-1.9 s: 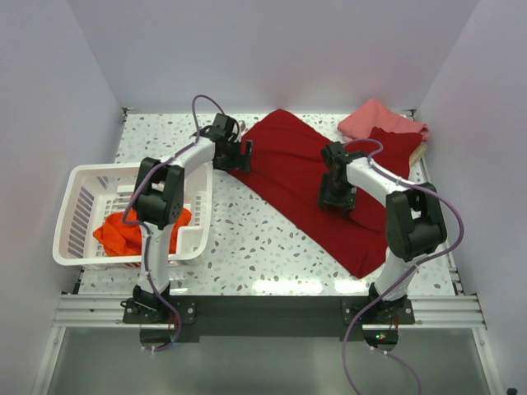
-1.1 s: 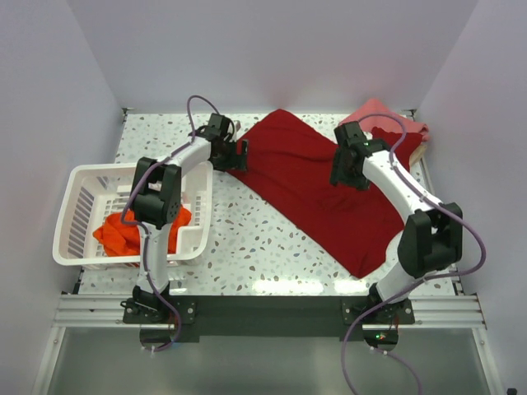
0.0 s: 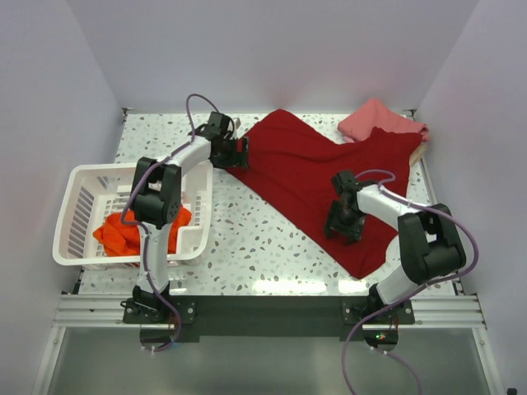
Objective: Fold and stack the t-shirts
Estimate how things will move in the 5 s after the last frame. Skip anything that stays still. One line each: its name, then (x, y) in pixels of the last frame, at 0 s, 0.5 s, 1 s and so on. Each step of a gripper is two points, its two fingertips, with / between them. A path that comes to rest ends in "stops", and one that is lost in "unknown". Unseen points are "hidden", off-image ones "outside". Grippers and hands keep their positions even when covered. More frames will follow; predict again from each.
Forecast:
dark red t-shirt: (331, 184) (327, 186) (321, 196) (319, 198) (319, 198) (319, 199) (313, 206) (309, 208) stops
robot's left gripper: (228, 168)/(249, 168) (239, 167)/(259, 166) (228, 174)/(249, 174) (230, 159)/(252, 158) (246, 163)/(266, 162) (246, 163)/(266, 162) (239, 166)/(260, 166) (235, 165)/(256, 165) (237, 143)/(259, 142) (235, 140)/(258, 138) (236, 145)/(259, 143)
robot's right gripper: (328, 238)/(345, 244) (323, 244)/(340, 250) (315, 256)/(332, 262) (312, 230)/(336, 239) (333, 215)/(355, 226) (333, 232)/(354, 243) (332, 241)/(351, 255) (328, 239)/(349, 252) (357, 188)/(377, 202) (386, 178)/(401, 193) (395, 170)/(409, 185)

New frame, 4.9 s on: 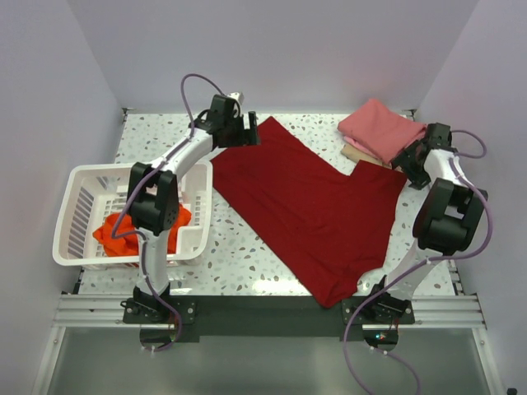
robot's left gripper: (236, 144)/(259, 142) (236, 148)/(258, 145) (234, 150)/(257, 146) (234, 157)/(256, 153) (236, 157)/(259, 153) (244, 156)/(266, 152) (245, 164)/(267, 161) stops
robot's right gripper: (395, 170)/(410, 185) (395, 177)/(408, 190) (401, 180)/(405, 185) (405, 181)/(406, 182) (398, 185)/(399, 185) (374, 202)/(375, 202) (371, 215)/(371, 215) (365, 225)/(365, 225) (358, 230)/(358, 230) (350, 223)/(364, 230) (346, 216)/(355, 221)

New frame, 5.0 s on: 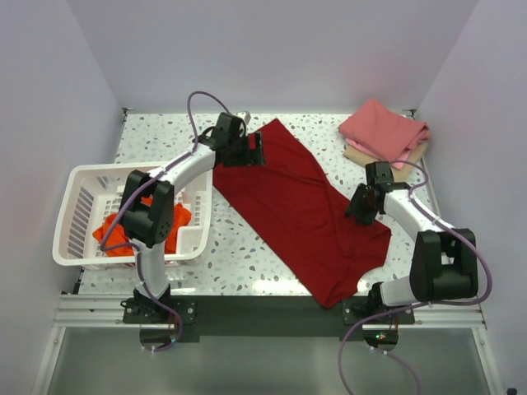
robot's left gripper: (242, 164)/(265, 163) (243, 162)/(266, 160) (243, 162)/(266, 161) (243, 161)/(266, 160) (243, 161)/(266, 160) (242, 167)/(265, 165) (241, 168)/(264, 167) (246, 153)/(269, 152) (250, 151)/(273, 149) (251, 153)/(273, 151) (252, 157)/(274, 154)
robot's right gripper: (346, 216)/(355, 221) (348, 216)/(356, 220) (350, 220)/(355, 223) (352, 221)/(352, 221) (347, 212)/(347, 212) (325, 217)/(325, 217) (312, 220)/(312, 220) (307, 218)/(316, 219) (310, 163)/(327, 167) (308, 153)/(320, 156) (307, 151)/(315, 154)

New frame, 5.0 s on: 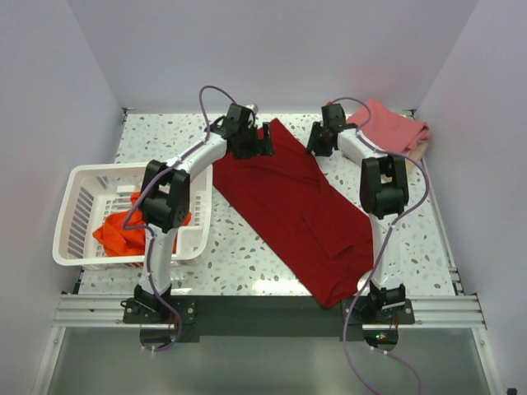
robot's left gripper: (252, 157)/(274, 154) (254, 158)/(276, 153) (259, 158)/(279, 149) (262, 159)/(282, 150) (264, 155)/(284, 147) (274, 154)/(290, 149) (281, 158)/(284, 157) (274, 157)/(275, 157) (264, 160)/(265, 160) (256, 156)/(256, 156) (255, 154)/(256, 154)
robot's right gripper: (307, 151)/(315, 154) (305, 155)/(305, 155) (283, 161)/(283, 161) (283, 157)/(283, 157) (284, 159)/(284, 159) (287, 165)/(287, 165) (286, 166)/(286, 166) (287, 169)/(287, 169) (279, 172)/(279, 172) (290, 183)/(309, 181) (323, 227)/(343, 230)

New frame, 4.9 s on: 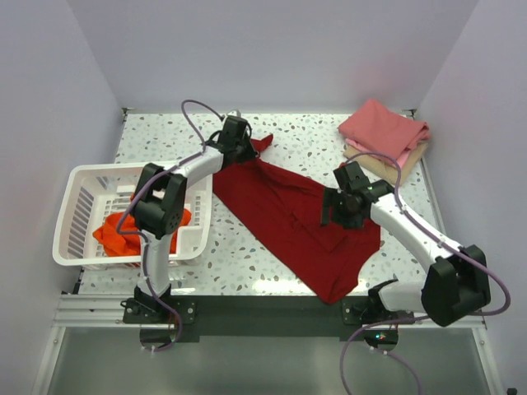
dark red t-shirt: (298, 219) (298, 219) (298, 219) (297, 219) (293, 218) (291, 219) (294, 219) (294, 219) (307, 216) (329, 213) (332, 213)
robot's left gripper: (255, 155)/(256, 154) (255, 153)/(256, 152) (256, 153)/(256, 153) (255, 153)/(256, 153) (249, 150)/(250, 150) (246, 151)/(248, 150) (240, 141)/(258, 135) (242, 152)/(260, 147) (242, 165)/(261, 160) (252, 174)/(272, 171) (254, 184)/(273, 183)
robot's right gripper: (322, 224)/(342, 227) (321, 246)/(336, 251) (320, 242)/(333, 247) (330, 245)/(330, 245) (337, 253)/(337, 253) (338, 263)/(338, 263) (323, 240)/(340, 246) (333, 238)/(348, 247) (358, 233)/(371, 244) (403, 211)/(416, 222) (371, 210)/(386, 219)

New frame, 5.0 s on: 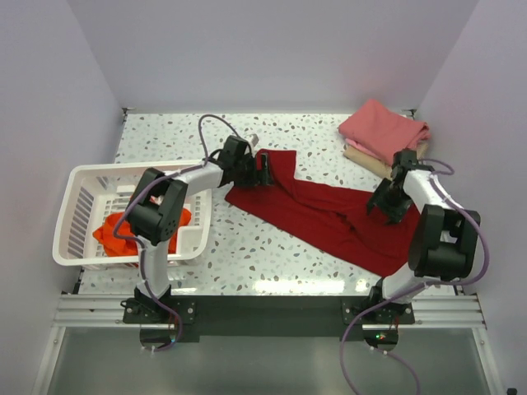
robot's left gripper: (254, 185)/(273, 184) (258, 192)/(277, 193) (266, 156)/(288, 155) (272, 154)/(292, 155) (283, 149)/(301, 152) (286, 157)/(302, 160) (290, 160)/(298, 162) (293, 160)/(293, 160) (270, 146)/(270, 146) (255, 163)/(255, 163) (240, 178)/(252, 176)
robot's right gripper: (370, 214)/(384, 224) (374, 229)/(388, 239) (378, 226)/(392, 237) (359, 210)/(373, 218) (336, 192)/(349, 199) (327, 193)/(340, 199) (327, 196)/(340, 203) (328, 196)/(341, 203) (341, 203)/(354, 209) (356, 210)/(369, 217) (356, 216)/(369, 223)

